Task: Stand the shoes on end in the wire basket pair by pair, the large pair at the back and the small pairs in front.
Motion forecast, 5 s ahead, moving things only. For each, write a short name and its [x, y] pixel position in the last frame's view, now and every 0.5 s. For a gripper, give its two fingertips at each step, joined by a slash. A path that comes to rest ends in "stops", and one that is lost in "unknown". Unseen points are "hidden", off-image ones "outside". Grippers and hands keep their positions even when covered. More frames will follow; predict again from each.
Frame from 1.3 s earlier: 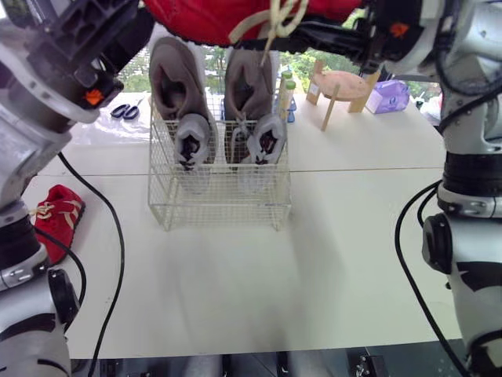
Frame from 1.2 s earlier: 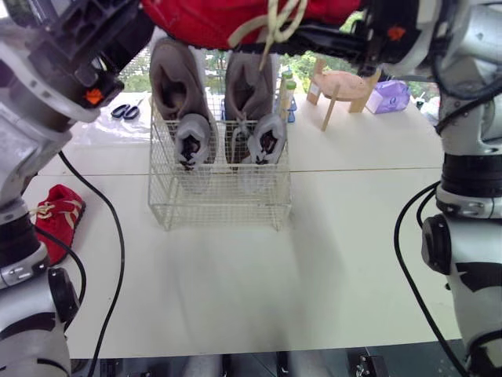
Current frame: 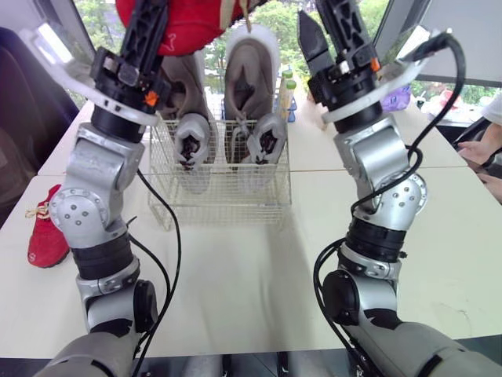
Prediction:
red shoe with cream laces: [198, 8] [243, 44] [249, 43] [290, 93] [276, 164] [268, 185] stops
red shoe with cream laces: [54, 226] [54, 226] [54, 226] [54, 226] [54, 226] [54, 226] [54, 226] [54, 226] [58, 211] [74, 150] [99, 124]
left gripper: [160, 0]/[165, 2] [209, 38]/[198, 46] [218, 84]/[199, 87] [204, 174]/[179, 169] [187, 176]/[162, 170] [172, 169]/[142, 165] [104, 168]/[69, 163] [81, 195]/[61, 189] [85, 183]/[69, 178] [77, 111]/[77, 104] [93, 85]/[98, 77]
right gripper: [322, 0]/[300, 11] [309, 0]/[290, 14] [303, 0]/[288, 12] [308, 41]/[312, 50] [267, 152]/[272, 122] [267, 171]/[261, 124] [290, 143]/[276, 89] [282, 179]/[269, 125] [276, 174]/[271, 121] [274, 170]/[266, 123] [274, 169]/[266, 126]

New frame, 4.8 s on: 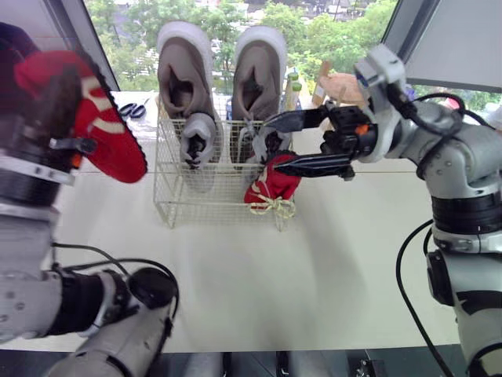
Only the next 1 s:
red shoe with cream laces: [83, 113] [123, 142] [163, 170]
left gripper: [72, 68]/[82, 60] [125, 110]/[121, 102] [178, 153]/[161, 145]
right gripper: [273, 167]/[264, 124] [276, 171]/[269, 129] [278, 174]/[275, 133]

